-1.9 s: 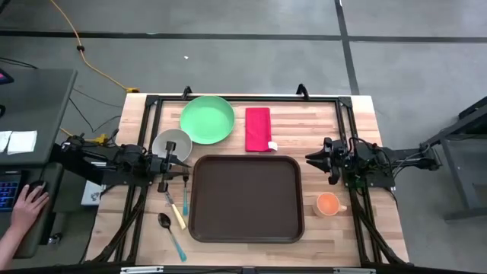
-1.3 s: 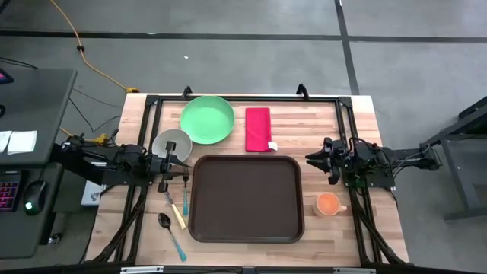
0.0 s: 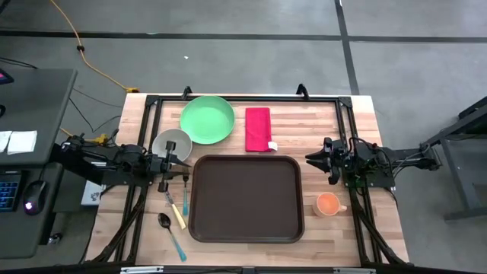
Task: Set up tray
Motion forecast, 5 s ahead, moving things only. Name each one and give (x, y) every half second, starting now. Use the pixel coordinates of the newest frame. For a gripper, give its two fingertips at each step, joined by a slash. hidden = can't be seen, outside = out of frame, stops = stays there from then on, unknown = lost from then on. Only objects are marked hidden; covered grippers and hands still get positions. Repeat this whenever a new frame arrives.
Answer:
robot's left gripper: (191, 167)/(189, 174) (190, 167)/(189, 174) (190, 165)/(189, 172) (188, 168)/(186, 175) (178, 168)/(175, 176) (182, 168)/(179, 175) stops
robot's right gripper: (306, 161)/(306, 158) (306, 161)/(306, 158) (307, 158)/(306, 155) (308, 153)/(308, 150) (308, 153)/(308, 150) (311, 146)/(311, 143) (320, 142)/(320, 138) (321, 162)/(321, 158) (327, 182)/(326, 179) (332, 192)/(331, 189) (335, 191)/(335, 187)

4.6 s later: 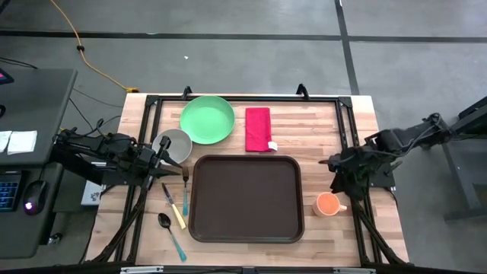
robot's right gripper: (332, 193)/(332, 190) (335, 192)/(334, 188) (329, 193)/(329, 189) (327, 195)/(327, 191) (326, 199)/(326, 195) (324, 197)/(324, 193) (327, 196)/(327, 191) (331, 199)/(330, 195) (329, 198)/(329, 198) (329, 199)/(329, 199) (323, 196)/(323, 196)

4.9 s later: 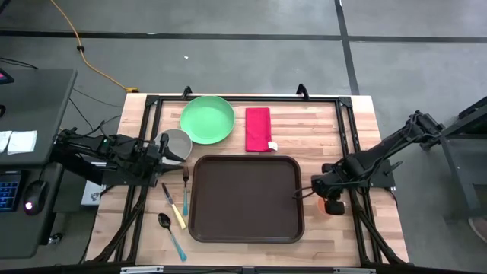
orange mug: (329, 205) (321, 199) (302, 193) (278, 179) (260, 173) (254, 173) (254, 178) (248, 178) (238, 174) (229, 170) (220, 162)
robot's left gripper: (186, 161)/(184, 168) (186, 161)/(185, 168) (191, 164)/(189, 171) (196, 162)/(194, 168) (201, 161)/(199, 167) (207, 162)/(207, 168) (212, 164)/(212, 170) (213, 165)/(212, 171) (211, 165)/(210, 171) (204, 163)/(203, 169) (204, 162)/(203, 167)
robot's right gripper: (324, 197)/(324, 197) (317, 189)/(317, 189) (299, 180)/(299, 180) (277, 166)/(277, 166) (259, 162)/(259, 162) (254, 159)/(254, 159) (253, 168)/(253, 168) (246, 165)/(246, 165) (240, 158)/(240, 158) (232, 157)/(232, 157) (227, 148)/(227, 148)

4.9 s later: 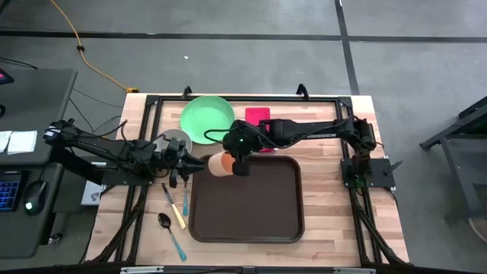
orange mug: (221, 164) (218, 155) (218, 155) (217, 153) (215, 151) (216, 153) (217, 154) (216, 157) (215, 164) (219, 167) (224, 169)
robot's left gripper: (204, 163)/(203, 168) (204, 158)/(204, 163) (204, 157)/(204, 161) (204, 156)/(204, 160) (204, 156)/(204, 160) (204, 151)/(204, 155) (198, 151)/(201, 156) (189, 153)/(193, 157) (176, 154)/(180, 158) (168, 154)/(172, 158) (168, 154)/(172, 158)
robot's right gripper: (227, 151)/(227, 151) (224, 145)/(224, 145) (225, 146)/(225, 146) (222, 139)/(222, 139) (223, 141)/(223, 141) (222, 143)/(222, 143) (223, 145)/(223, 145) (222, 147)/(222, 147) (221, 155)/(221, 155) (223, 156)/(223, 156) (228, 156)/(228, 156)

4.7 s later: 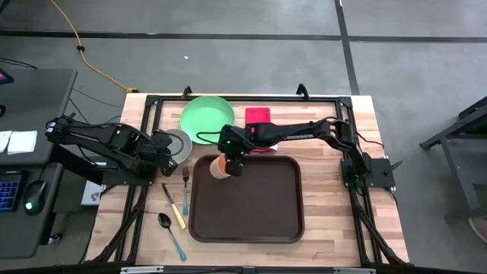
robot's left gripper: (168, 154)/(172, 158) (168, 154)/(173, 158) (168, 154)/(173, 158) (168, 154)/(173, 158) (169, 154)/(173, 159) (169, 154)/(173, 159) (169, 154)/(173, 159) (172, 154)/(176, 159) (174, 154)/(178, 159) (179, 153)/(184, 157) (187, 155)/(191, 159)
robot's right gripper: (226, 156)/(226, 156) (229, 157)/(229, 157) (230, 162)/(230, 162) (230, 162)/(230, 162) (230, 162)/(230, 162) (230, 164)/(230, 160) (224, 160)/(224, 155) (232, 155)/(232, 150) (241, 151)/(242, 146) (252, 145)/(253, 140) (253, 133)/(254, 129)

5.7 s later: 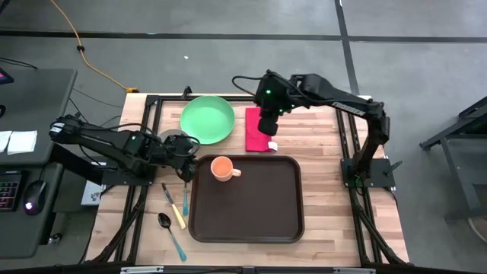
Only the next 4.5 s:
robot's left gripper: (197, 156)/(200, 162) (205, 157)/(208, 162) (210, 157)/(213, 161) (211, 156)/(214, 160) (212, 157)/(216, 161) (212, 156)/(216, 160) (213, 158)/(217, 162) stops
robot's right gripper: (263, 115)/(264, 110) (268, 116)/(270, 111) (280, 110)/(282, 104) (290, 113)/(292, 107) (298, 118)/(301, 111) (300, 128)/(303, 122) (302, 134)/(304, 128) (303, 141)/(304, 135) (307, 143)/(308, 137) (306, 147)/(307, 141)

